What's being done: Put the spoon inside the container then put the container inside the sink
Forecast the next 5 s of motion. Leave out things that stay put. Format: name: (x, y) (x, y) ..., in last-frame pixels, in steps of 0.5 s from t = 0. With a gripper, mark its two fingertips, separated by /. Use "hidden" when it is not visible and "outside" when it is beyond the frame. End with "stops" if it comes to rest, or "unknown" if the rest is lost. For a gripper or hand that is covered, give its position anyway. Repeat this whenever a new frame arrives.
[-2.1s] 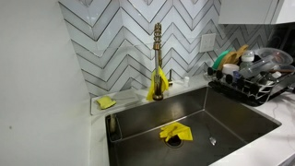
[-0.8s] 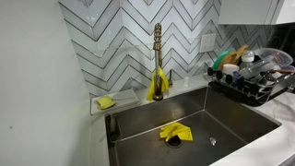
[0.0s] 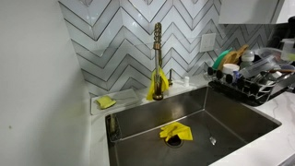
clear plastic container: (293, 51) (286, 51) (282, 49) (250, 46) (244, 46) (243, 48) (225, 78) (208, 105) (207, 115) (208, 117) (202, 122)
green plastic spoon: (288, 57) (279, 57) (273, 55) (239, 53) (232, 53) (231, 55) (217, 82) (205, 107) (205, 118) (206, 120) (200, 125)
gripper: outside (285, 47)/(284, 48) (278, 46)/(277, 46) (239, 44)/(239, 44) (236, 44)/(236, 44) (236, 44)/(236, 44) (219, 80)/(218, 80) (199, 101)/(198, 101) (197, 112)/(197, 113) (198, 113)/(197, 113) (193, 119)/(192, 119)

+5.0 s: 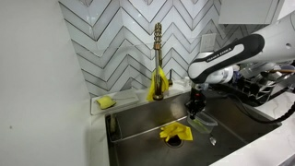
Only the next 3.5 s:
gripper: (193, 119)/(192, 119) (190, 119)/(189, 120) (192, 122)/(191, 122) (190, 124)/(189, 125) (189, 116)/(181, 118) (196, 104)/(182, 106) (203, 94)/(187, 96) (205, 92)/(187, 94)

